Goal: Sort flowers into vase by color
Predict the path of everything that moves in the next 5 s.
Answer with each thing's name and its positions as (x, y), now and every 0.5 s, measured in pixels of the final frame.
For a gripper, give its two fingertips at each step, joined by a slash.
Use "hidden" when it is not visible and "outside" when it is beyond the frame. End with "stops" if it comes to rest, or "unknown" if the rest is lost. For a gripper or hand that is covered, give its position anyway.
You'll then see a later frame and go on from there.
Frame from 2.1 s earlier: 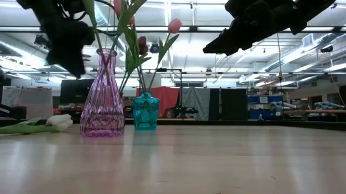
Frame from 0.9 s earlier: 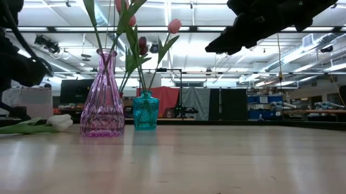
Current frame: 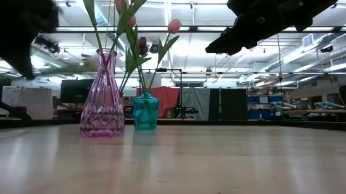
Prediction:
white tulip with green stem: (54, 72) (70, 33) (76, 15) hidden hidden (114, 18) (115, 25) (115, 30) (115, 34) stops
robot's left gripper: (26, 83)/(26, 83) (71, 36)/(71, 36) outside outside outside outside outside outside outside outside outside
robot's right gripper: (210, 48)/(206, 51) (211, 49)/(207, 53) (211, 48)/(207, 52) (208, 43)/(204, 47) (209, 43)/(205, 47) (209, 43)/(205, 47) (209, 43)/(205, 47) (209, 43)/(205, 47) (209, 42)/(205, 46) outside/(186, 7) outside

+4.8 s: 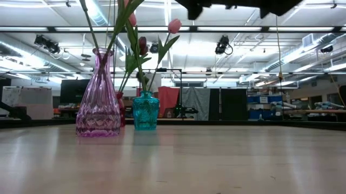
robot's left gripper: outside outside outside outside outside outside outside outside (79, 10)/(79, 10) (89, 29)/(89, 29) (92, 37)/(92, 36)
robot's right gripper: outside outside/(122, 0) outside outside outside outside outside (268, 7)/(266, 14) (261, 36)/(261, 39) (259, 48)/(259, 49) (259, 47)/(259, 49)

